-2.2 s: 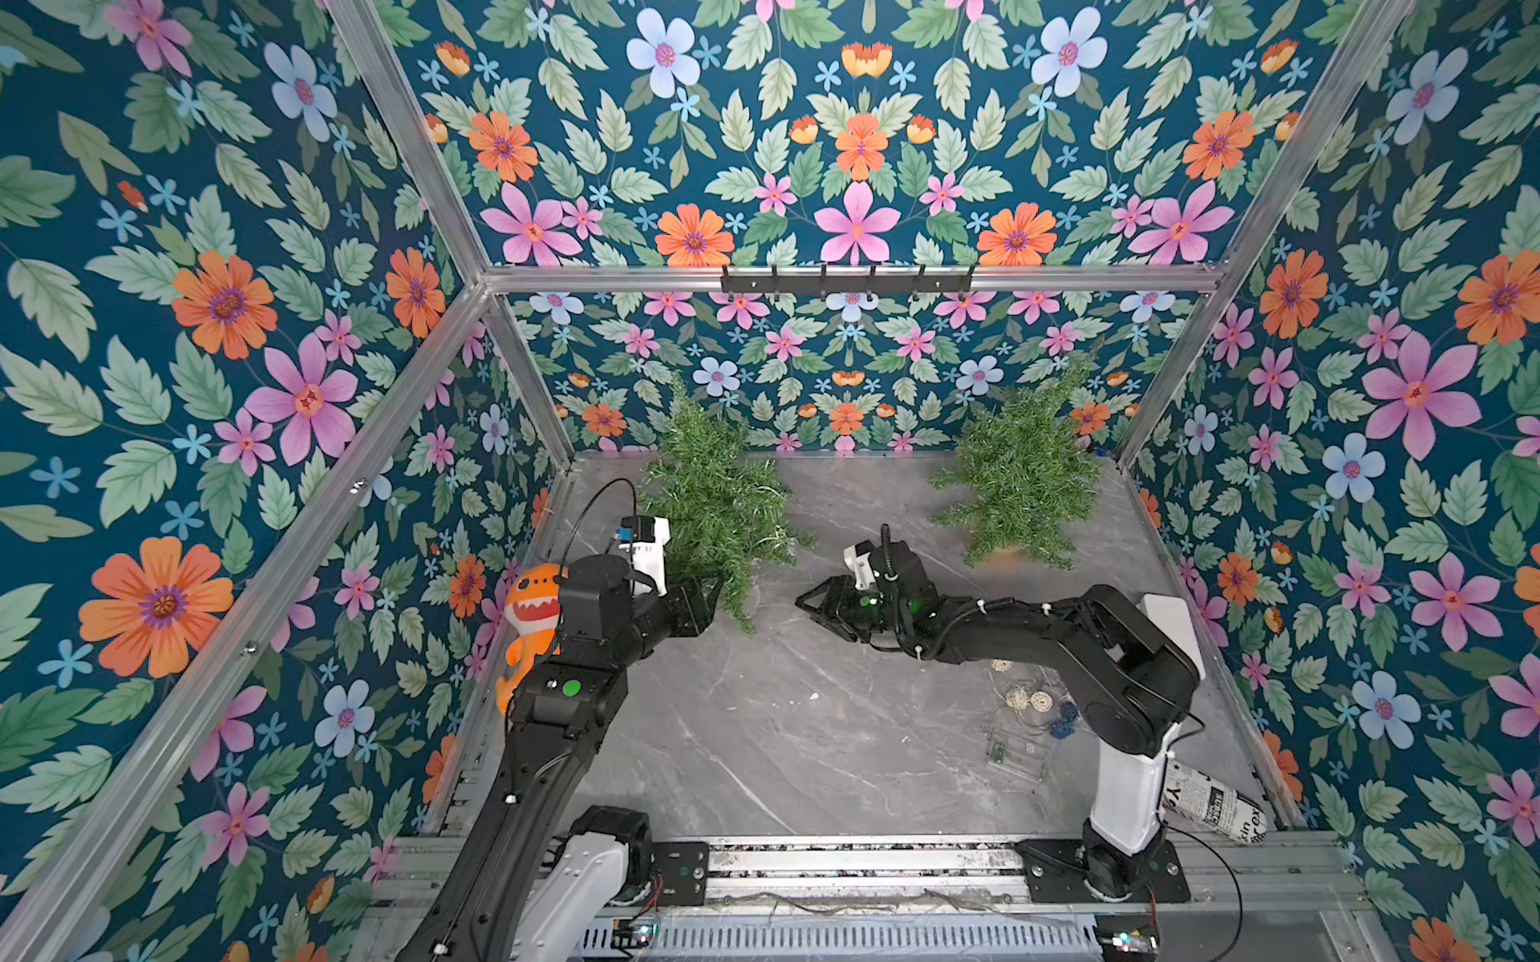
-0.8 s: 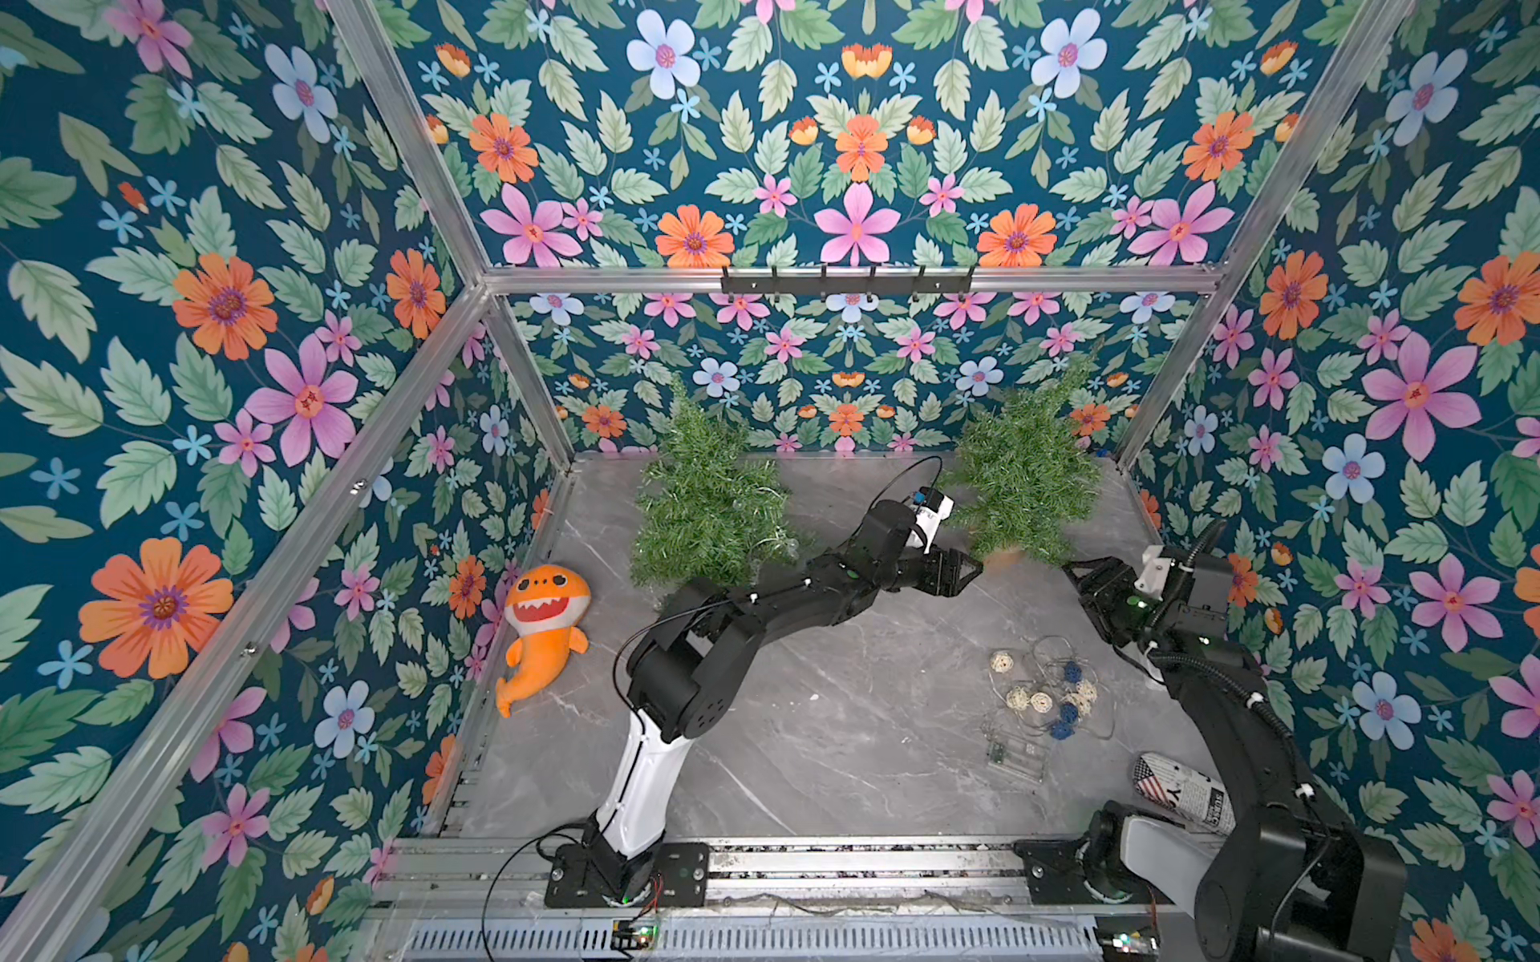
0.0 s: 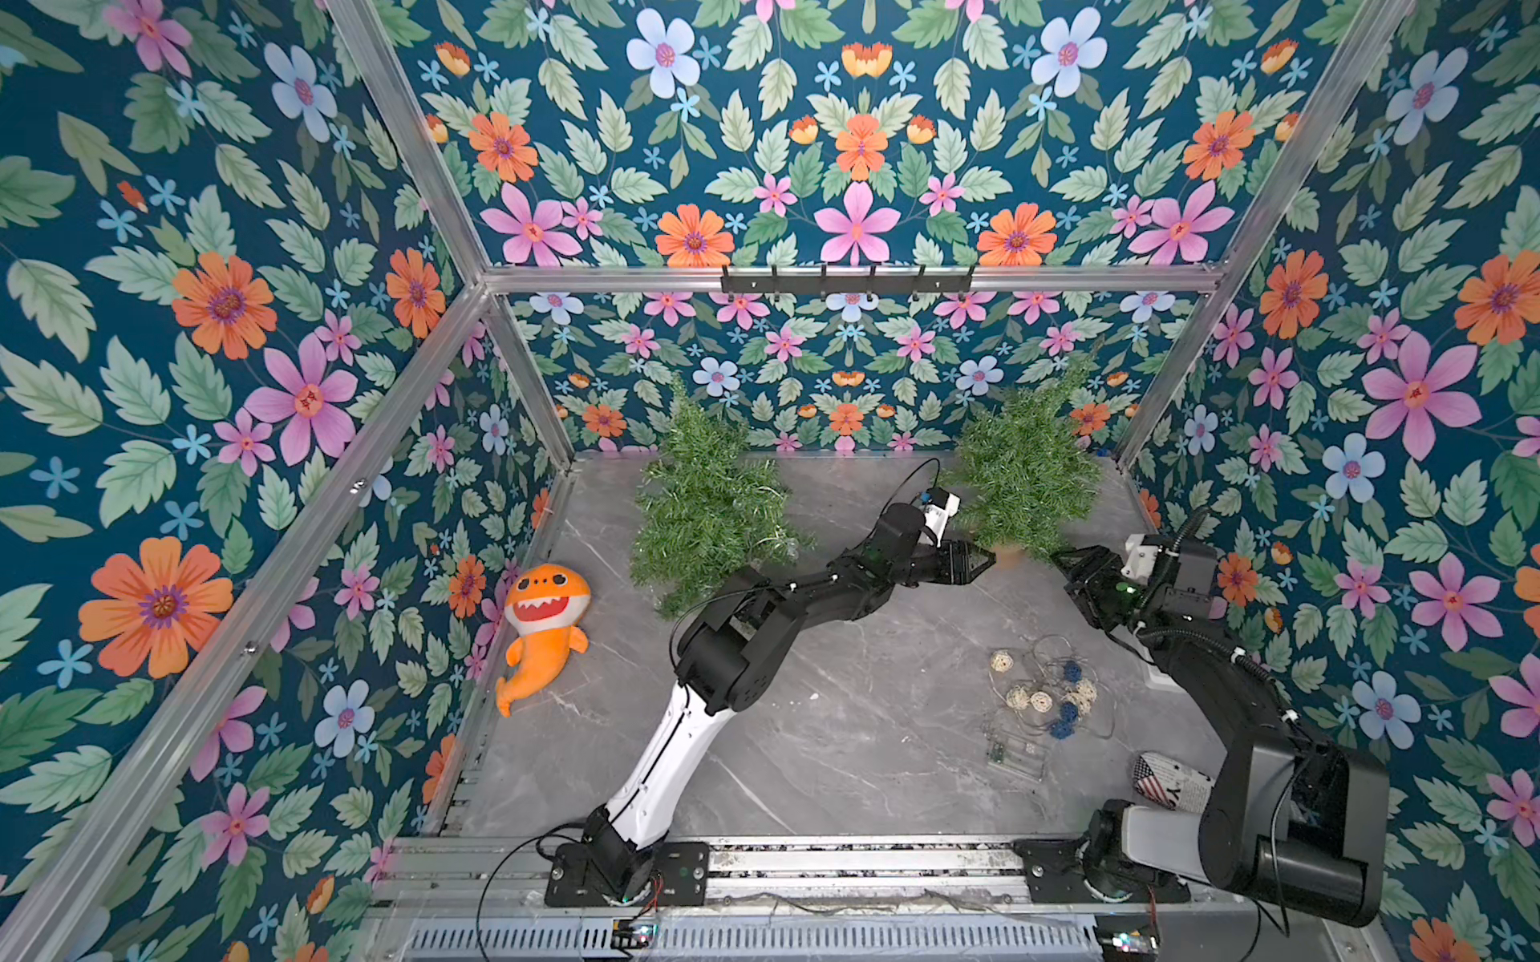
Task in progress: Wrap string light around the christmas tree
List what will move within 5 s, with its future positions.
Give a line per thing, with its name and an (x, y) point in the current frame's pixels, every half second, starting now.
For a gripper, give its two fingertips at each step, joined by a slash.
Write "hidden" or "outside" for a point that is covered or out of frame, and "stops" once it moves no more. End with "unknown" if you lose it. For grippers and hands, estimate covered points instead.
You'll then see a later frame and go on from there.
small green christmas tree: (1020, 479) (1020, 479) (1016, 484) (994, 511) (981, 520) stops
string light with blue and white balls: (1037, 705) (1037, 705) (1037, 705) (1037, 705) (1037, 705) (1037, 705) (1037, 705) (1037, 705) (1024, 701) (1003, 698) (995, 696)
robot's left gripper: (972, 557)/(994, 558) (984, 551)/(991, 551) (982, 553)/(983, 553) (947, 587)/(947, 587) (916, 595)/(924, 597) (905, 616)/(926, 624) (888, 647)/(911, 660) (877, 650)/(899, 664) (846, 645)/(872, 667) (853, 654)/(876, 675) (864, 664)/(880, 685)
robot's right gripper: (1054, 556)/(1066, 584) (1053, 551)/(1065, 579) (1044, 552)/(1056, 580) (1006, 574)/(1022, 598) (984, 596)/(1004, 620) (1000, 690)/(1028, 716) (984, 714)/(1015, 735) (980, 707)/(991, 717) (934, 673)/(934, 674) (898, 661)/(899, 661) (885, 651)/(886, 652)

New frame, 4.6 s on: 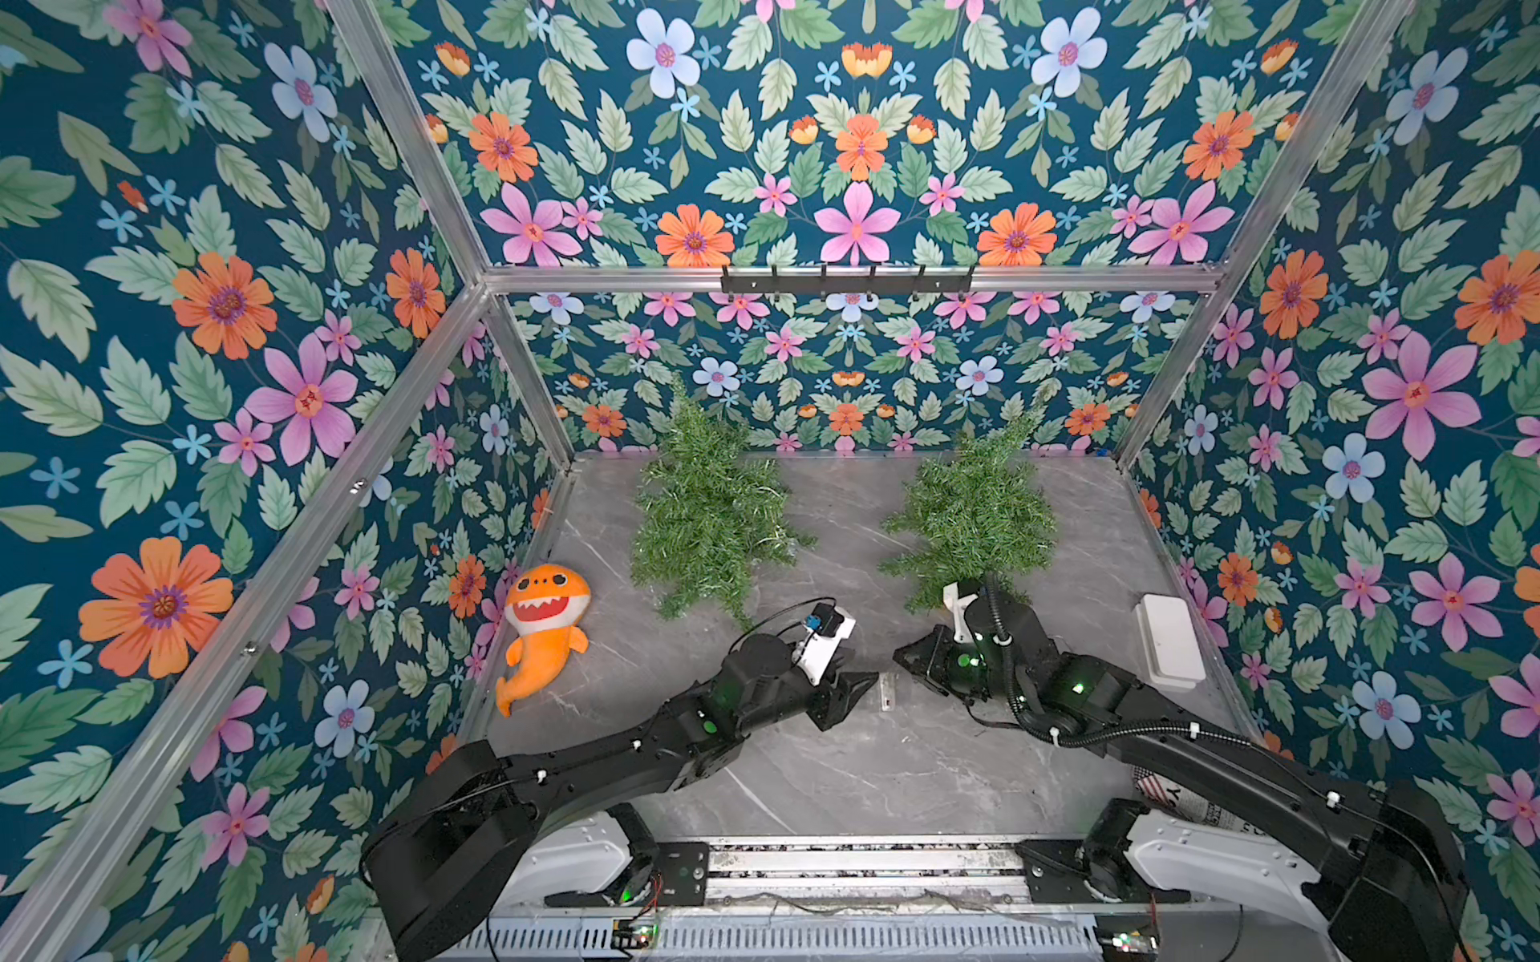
string light with blue and white balls: (999, 697) (994, 695) (982, 693) (945, 681) (884, 669) (827, 661) (820, 657) (832, 657) (865, 666) (902, 679) (913, 682)
robot's left gripper: (855, 656)/(876, 677) (866, 665)/(882, 684) (873, 668)/(874, 669) (845, 625)/(846, 625) (800, 535)/(801, 536) (815, 510)/(816, 511) (816, 510)/(817, 511) (784, 496)/(785, 496) (774, 470)/(775, 471) (841, 493)/(842, 493) (865, 488)/(865, 488)
robot's right gripper: (895, 656)/(896, 657) (882, 651)/(883, 652) (863, 654)/(864, 655) (881, 643)/(898, 651) (931, 680)/(949, 675) (857, 688)/(877, 671) (800, 658)/(820, 641) (823, 601)/(824, 600) (935, 585)/(935, 584) (1004, 655)/(1005, 655) (970, 665)/(971, 665)

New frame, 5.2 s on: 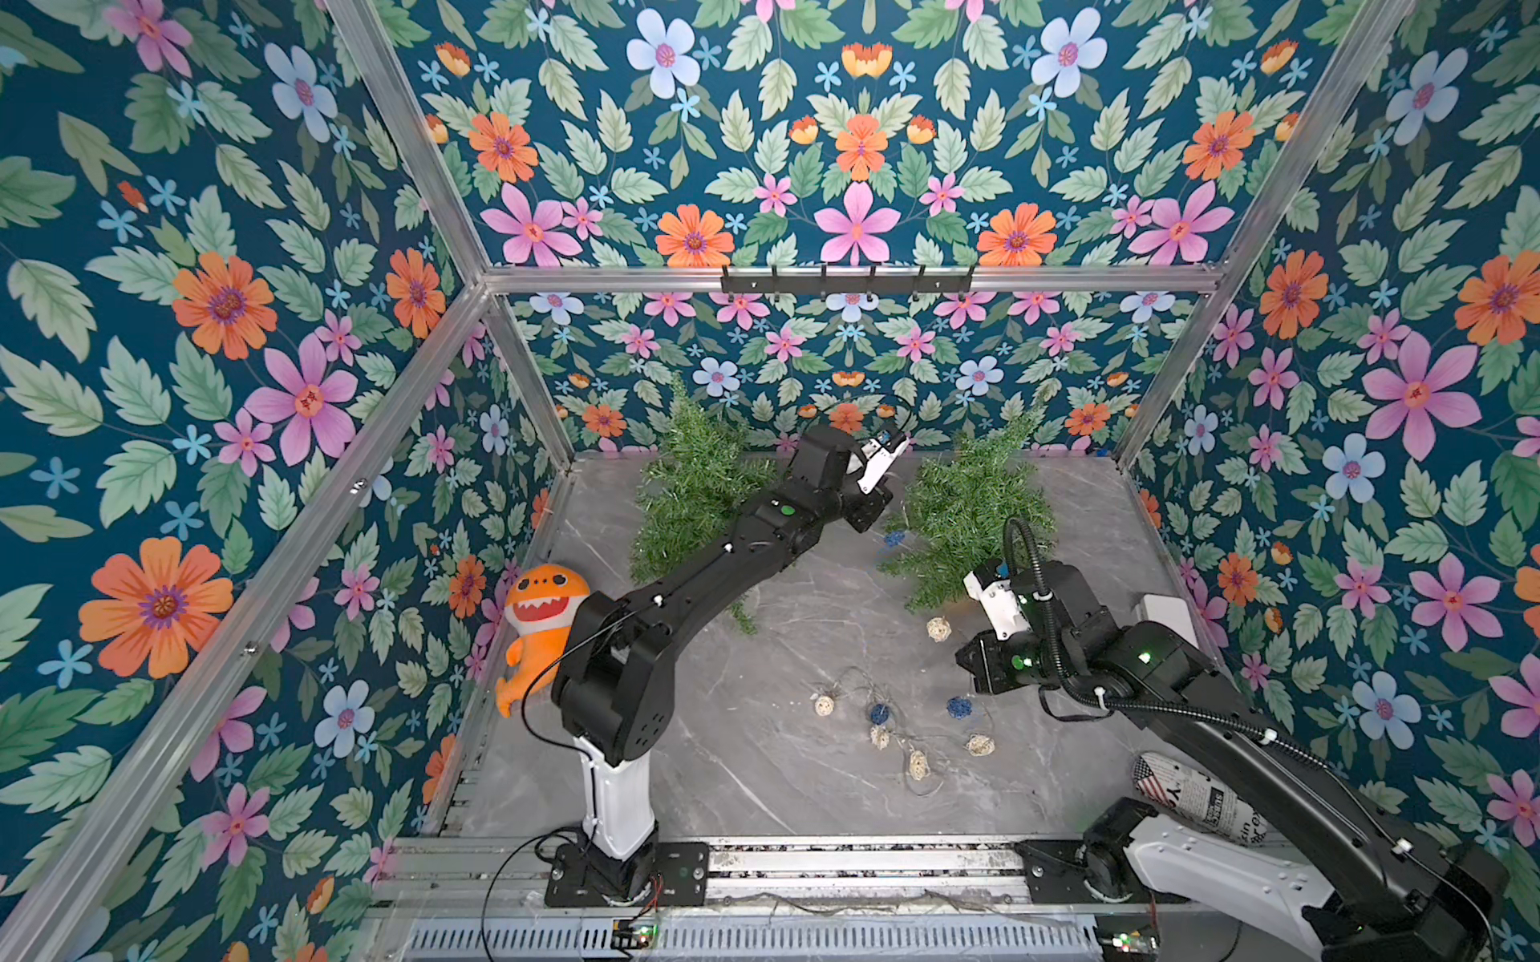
robot's left gripper: (883, 479)/(883, 480) (913, 474)/(913, 474) (928, 491)/(929, 492) (932, 478)/(932, 478) (942, 501)/(942, 502) (918, 488)/(928, 497) (912, 486)/(930, 502) (905, 482)/(934, 507) (891, 463)/(931, 492) (897, 478)/(918, 495) (874, 474)/(912, 508)
robot's right gripper: (956, 660)/(957, 660) (962, 647)/(963, 647) (982, 638)/(983, 638) (983, 643)/(984, 643) (986, 640)/(987, 640) (997, 630)/(998, 630) (1001, 608)/(1002, 609) stops

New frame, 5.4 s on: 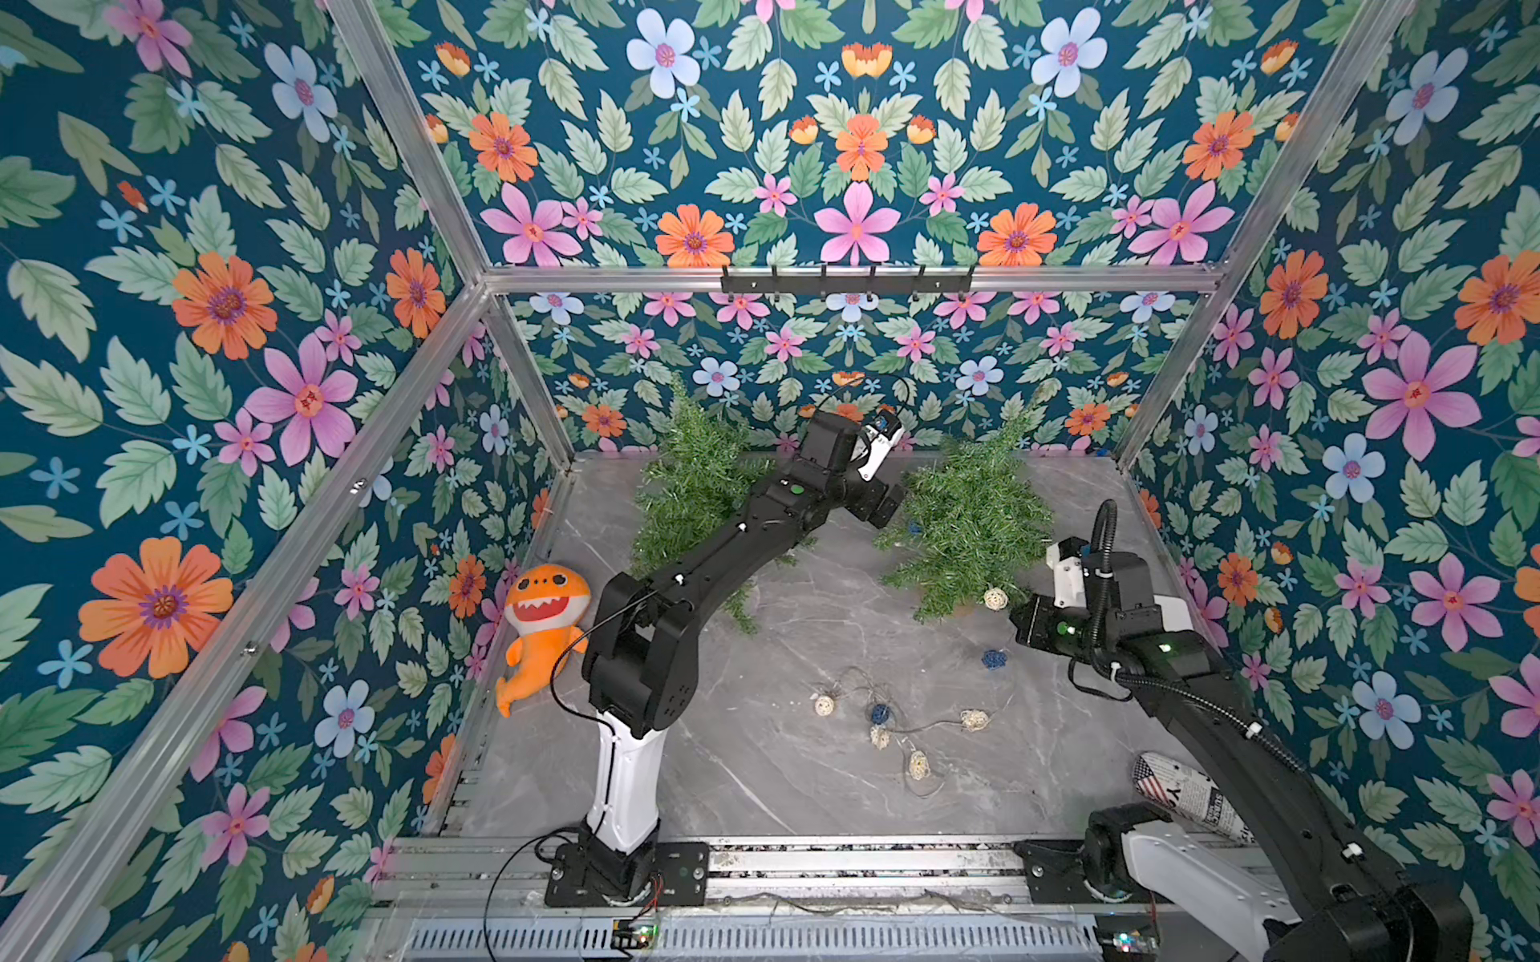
robot's left gripper: (861, 459)/(905, 494) (875, 472)/(899, 492) (865, 497)/(892, 543) (852, 474)/(883, 521) (849, 463)/(887, 499) (851, 481)/(891, 514) (858, 475)/(897, 508) (855, 477)/(894, 511) (841, 492)/(881, 526) (848, 577)/(887, 611) (887, 621)/(924, 661)
robot's right gripper: (1010, 616)/(1011, 616) (1011, 610)/(1013, 610) (1013, 610)/(1014, 611) (1020, 603)/(1021, 603) (1014, 613)/(1015, 614) (1014, 627)/(1015, 628) (1040, 536)/(1042, 536) (1029, 536)/(1032, 536) (1029, 556)/(1053, 560) (1012, 669)/(1037, 682) (1013, 663)/(1039, 677)

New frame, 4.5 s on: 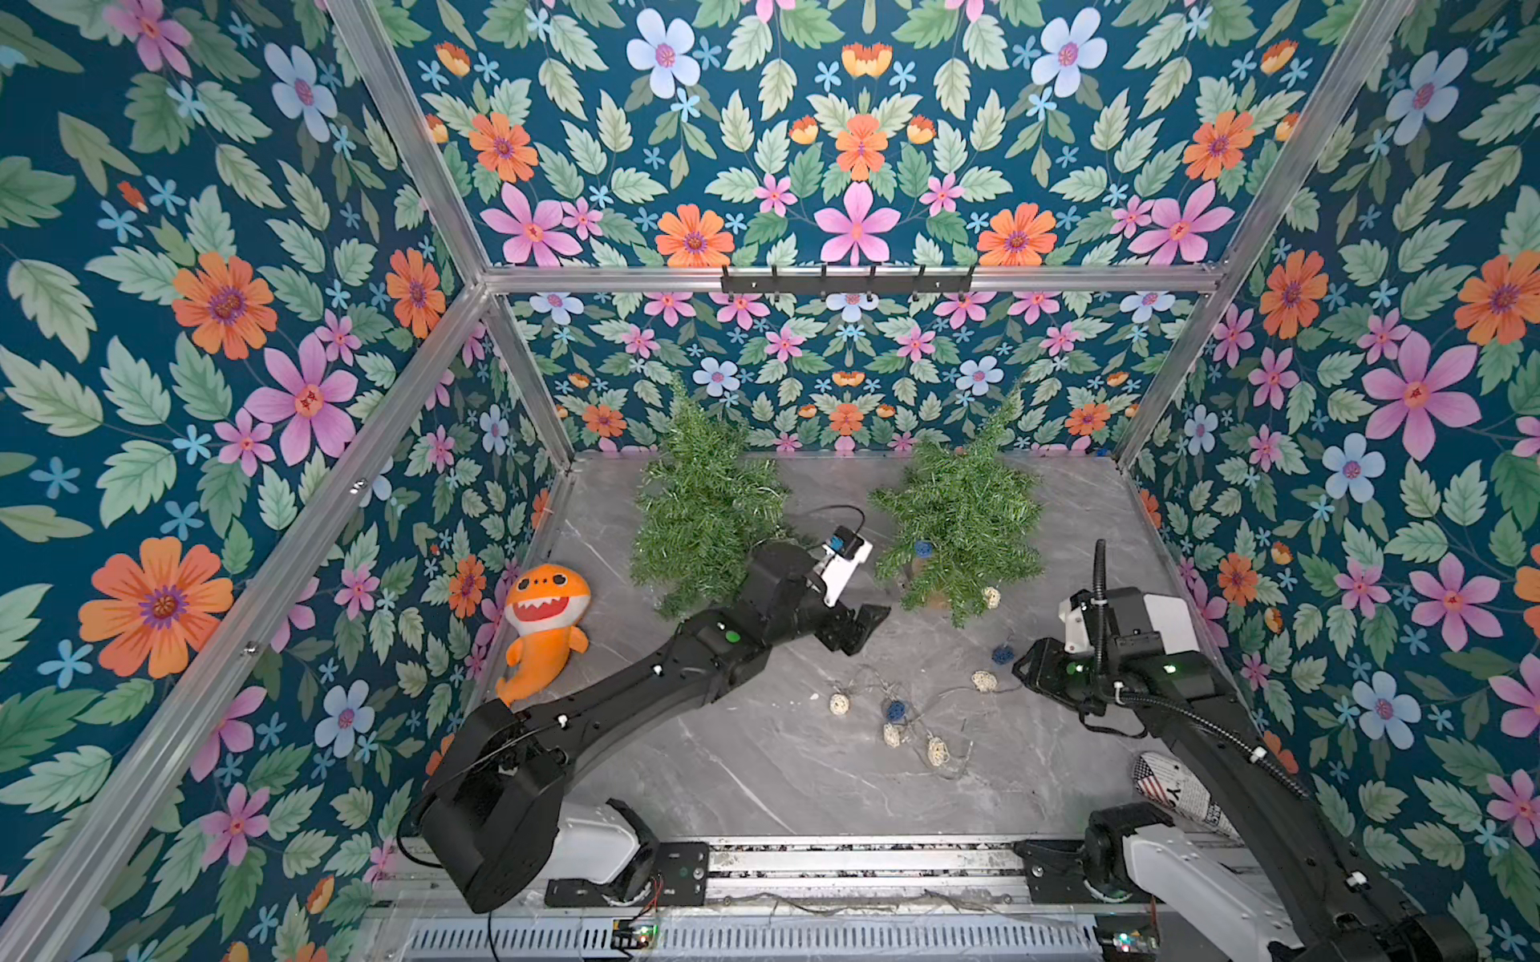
string light with blue and white balls: (936, 669) (936, 669) (950, 663) (964, 657) (1008, 633) (1018, 599) stops
robot's left gripper: (848, 577)/(887, 611) (887, 621)/(924, 661) (888, 604)/(927, 645) (896, 598)/(935, 640) (909, 584)/(948, 627) stops
robot's right gripper: (1012, 669)/(1037, 681) (1013, 663)/(1039, 677) (1017, 664)/(1019, 665) (1062, 637)/(1063, 637) (1090, 535)/(1092, 535) (1044, 461)/(1044, 461) (1021, 484)/(1040, 487) (1044, 523)/(1069, 533) (1045, 610)/(1072, 626) (1053, 607)/(1060, 612) (1066, 581)/(1086, 592)

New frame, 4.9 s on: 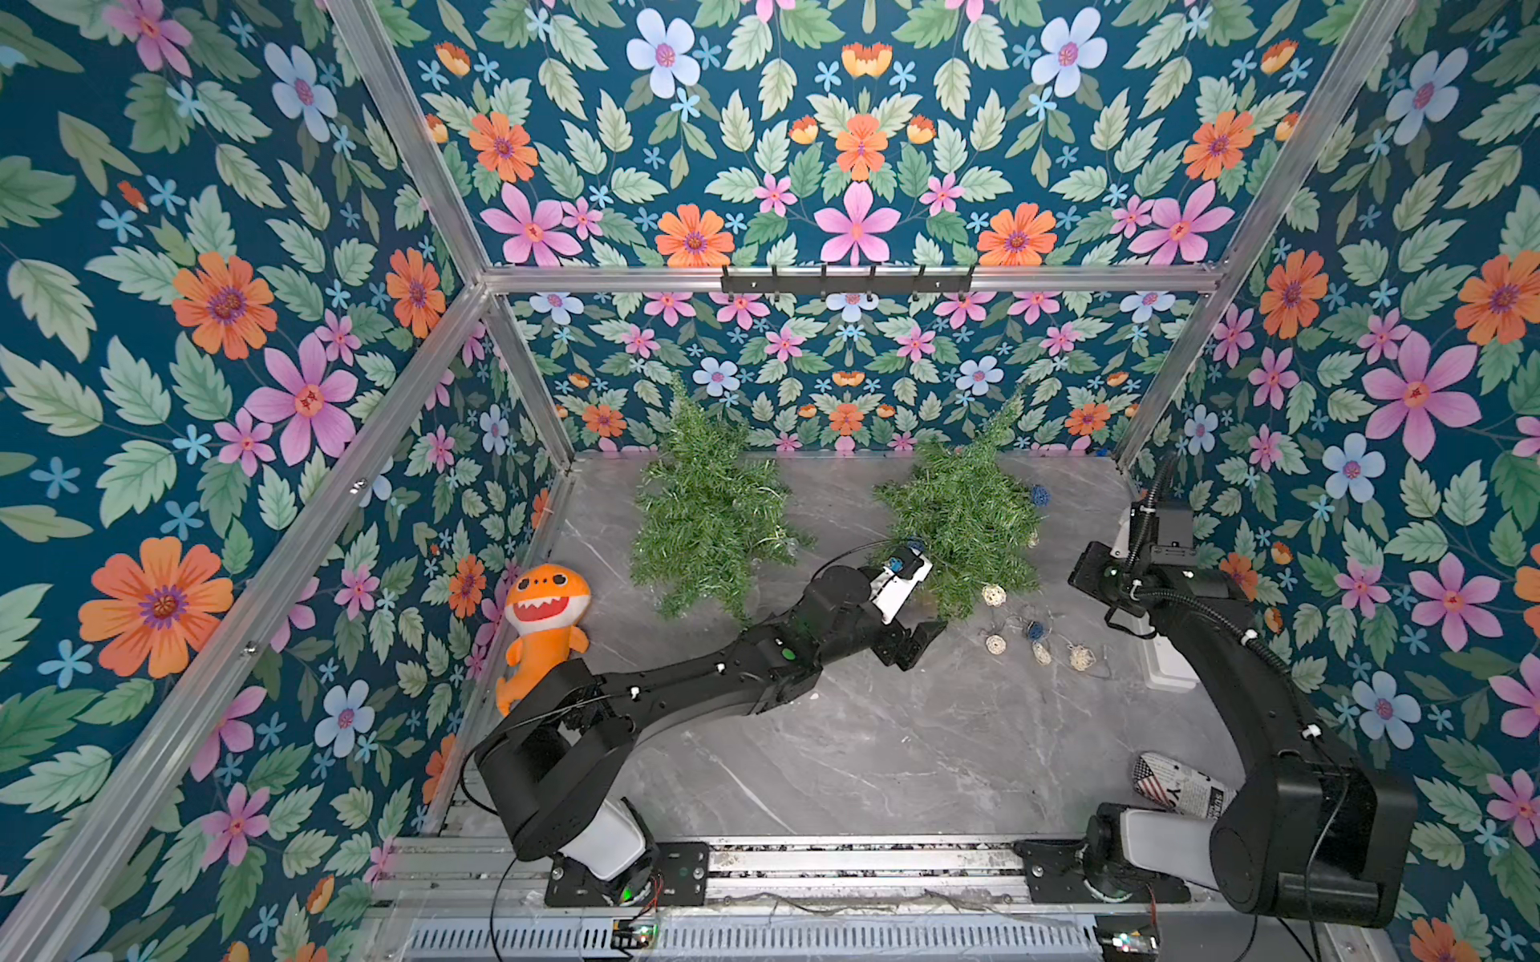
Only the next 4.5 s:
string light with blue and white balls: (1015, 592) (1015, 592) (1018, 592) (1036, 560) (1045, 555) (1039, 536) (998, 506) (970, 488) stops
robot's left gripper: (905, 585)/(944, 625) (901, 586)/(941, 627) (891, 584)/(934, 624) (860, 556)/(905, 594) (960, 609)/(995, 661) (884, 500)/(926, 537) (848, 400)/(900, 420) (866, 411)/(911, 431) (884, 419)/(925, 444) (895, 411)/(931, 433)
robot's right gripper: (1082, 574)/(1084, 574) (1035, 611)/(1064, 630) (1060, 597)/(1062, 598) (1108, 497)/(1109, 497) (1118, 507)/(1119, 507) (1120, 427)/(1121, 428) (996, 313)/(996, 313) (952, 320)/(953, 320) (940, 315)/(940, 316) (936, 319)/(937, 319)

